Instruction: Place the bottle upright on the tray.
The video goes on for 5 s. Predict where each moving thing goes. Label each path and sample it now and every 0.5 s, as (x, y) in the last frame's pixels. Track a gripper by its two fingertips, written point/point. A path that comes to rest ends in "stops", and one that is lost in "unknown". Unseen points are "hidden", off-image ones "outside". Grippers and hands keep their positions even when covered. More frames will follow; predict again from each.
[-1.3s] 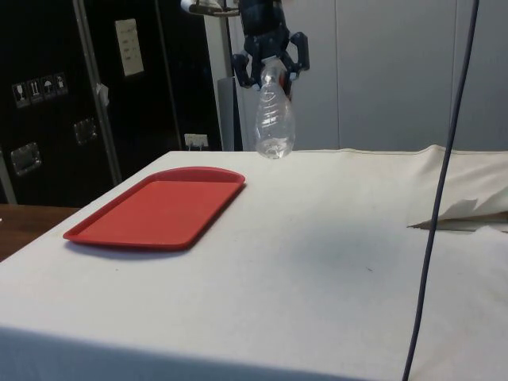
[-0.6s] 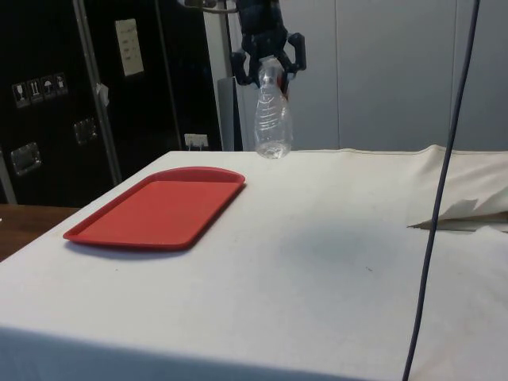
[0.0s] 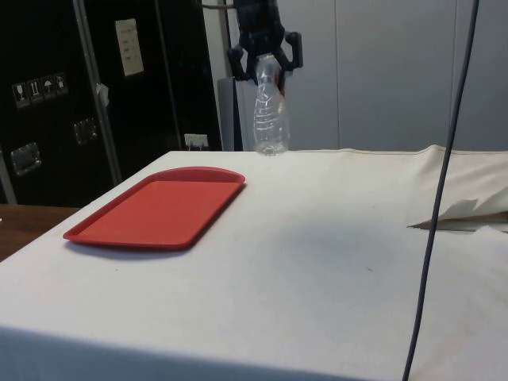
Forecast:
clear plastic bottle: (270, 104) (266, 100) (263, 97) (259, 93) (252, 90) (246, 87) (236, 82) (226, 77) (215, 75) (203, 79) (192, 85)
black robot gripper: (257, 91)/(283, 93) (253, 87)/(279, 89) (250, 83)/(275, 85) (245, 80)/(271, 81) (237, 78)/(263, 80) (231, 76)/(255, 78) (221, 73)/(245, 75) (211, 69)/(235, 71) (200, 67)/(222, 69) (189, 71)/(210, 74) (178, 77)/(198, 80)

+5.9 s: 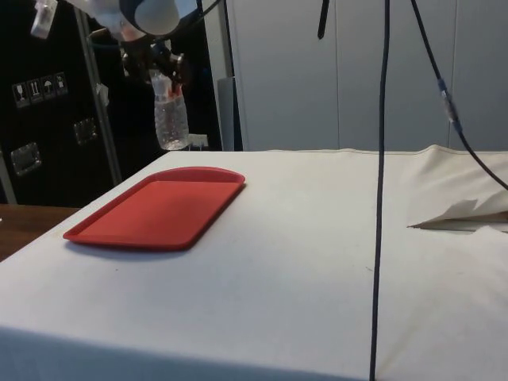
clear plastic bottle: (168, 98) (166, 107) (164, 116) (161, 125) (161, 135) (162, 144) (163, 150) stops
black robot gripper: (155, 88)/(175, 93) (152, 97)/(173, 102) (150, 106)/(170, 111) (147, 114)/(167, 120) (147, 124)/(167, 130) (147, 134)/(167, 140) (148, 139)/(167, 146) stops

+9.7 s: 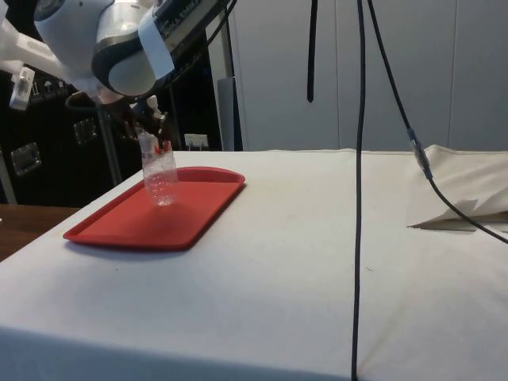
black robot gripper: (144, 142)/(162, 149) (144, 144)/(163, 151) (146, 146)/(164, 152) (141, 145)/(172, 150) (135, 144)/(175, 148) (130, 144)/(171, 148) (124, 145)/(165, 148) (118, 137)/(158, 141) (112, 130)/(152, 134) (107, 127)/(146, 131) (103, 125)/(142, 129)

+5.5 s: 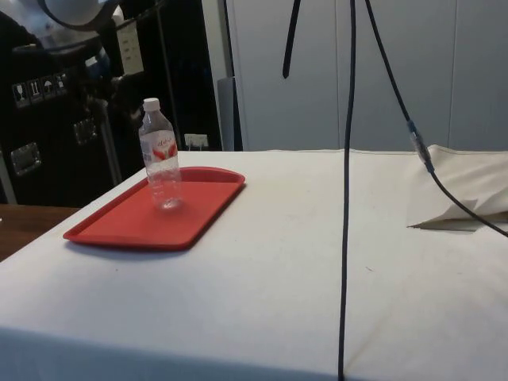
black robot gripper: (98, 122)/(138, 128) (100, 117)/(138, 122) (105, 115)/(142, 120) (113, 116)/(149, 121) (121, 117)/(156, 122) (126, 118)/(160, 123) (128, 118)/(161, 123) (130, 112)/(163, 117) (134, 93)/(165, 99) (140, 73)/(172, 78) (150, 59)/(181, 65)

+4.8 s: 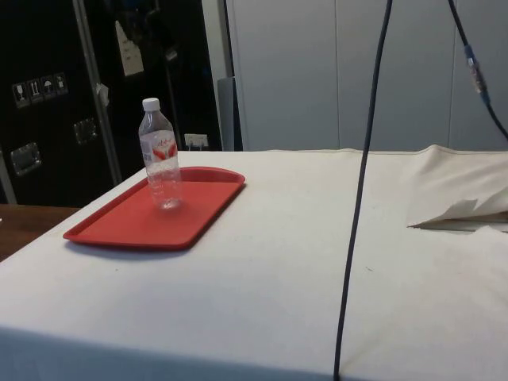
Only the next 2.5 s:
black robot gripper: (145, 63)/(177, 68) (156, 53)/(188, 60) (172, 50)/(203, 57) (189, 49)/(219, 56) (204, 49)/(233, 56) (220, 51)/(246, 58)

